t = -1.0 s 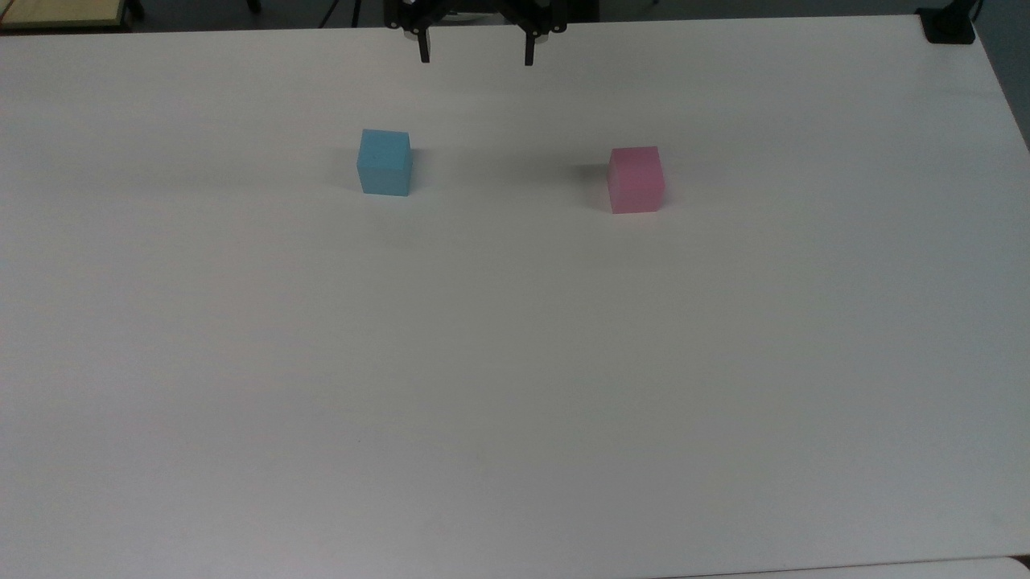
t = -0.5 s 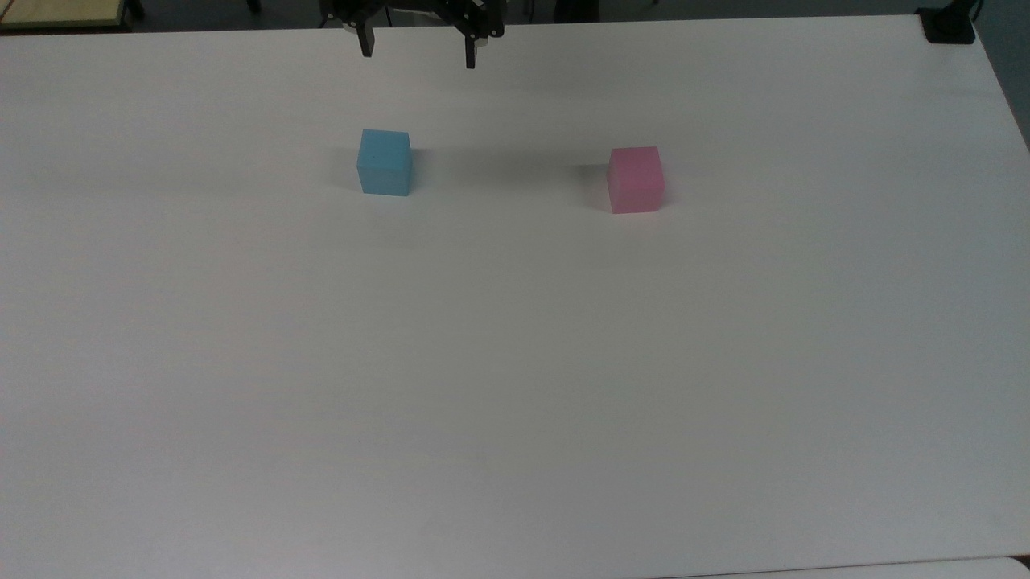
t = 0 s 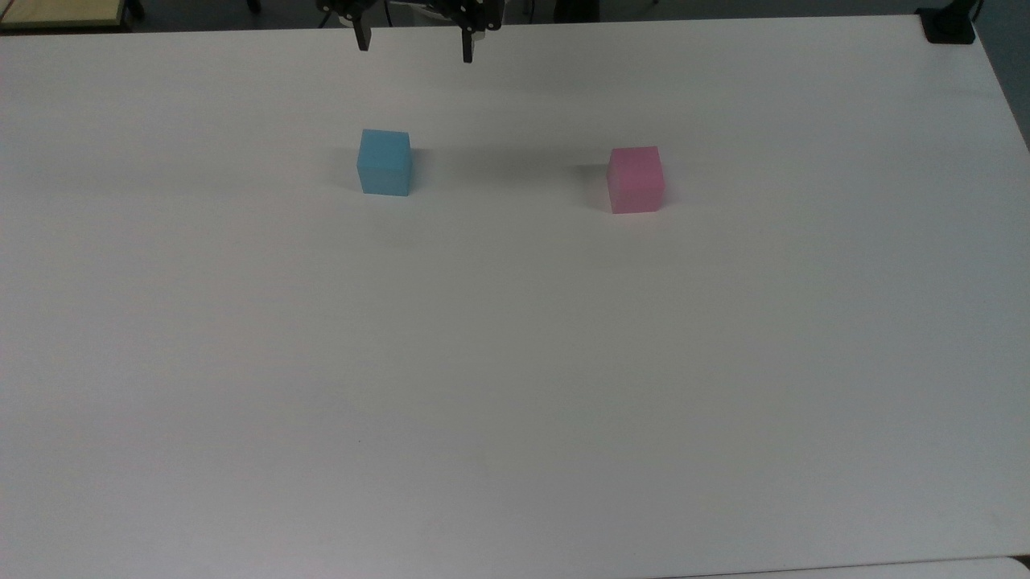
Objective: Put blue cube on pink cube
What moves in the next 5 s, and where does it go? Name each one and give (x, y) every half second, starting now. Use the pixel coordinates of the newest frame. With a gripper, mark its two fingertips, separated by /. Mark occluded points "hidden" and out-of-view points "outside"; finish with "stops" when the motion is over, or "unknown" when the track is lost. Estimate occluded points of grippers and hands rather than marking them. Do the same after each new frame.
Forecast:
gripper: (370, 44)/(465, 56) (370, 43)/(465, 55) (374, 44)/(468, 55) (380, 49)/(473, 59) (395, 66)/(483, 76) (371, 76)/(453, 81) (335, 116)/(409, 120) (344, 133)/(414, 134) (339, 141)/(406, 144) (347, 153)/(404, 155) (356, 155)/(398, 157)

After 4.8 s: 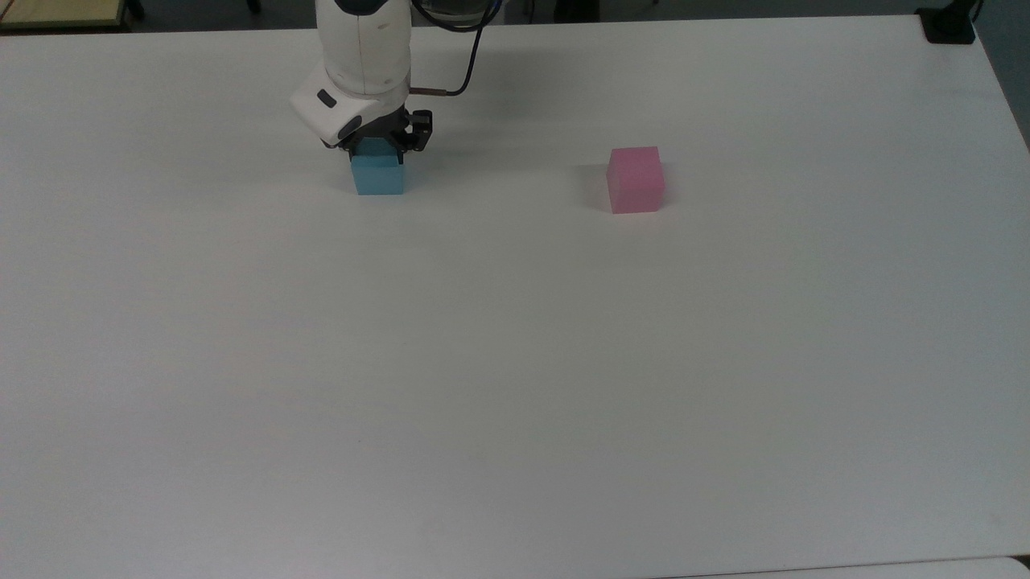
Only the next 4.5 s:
blue cube: (378, 162) (357, 127) (406, 102) (492, 85) (614, 84) (646, 95) (651, 141) (653, 155) stops
gripper: (356, 155)/(398, 157) (335, 120)/(381, 124) (322, 67)/(375, 73) (474, 79)/(525, 81) (605, 74)/(652, 75) (625, 85)/(671, 85) (632, 140)/(675, 139) (635, 150)/(676, 149) (629, 149)/(678, 147) (620, 134)/(689, 132)

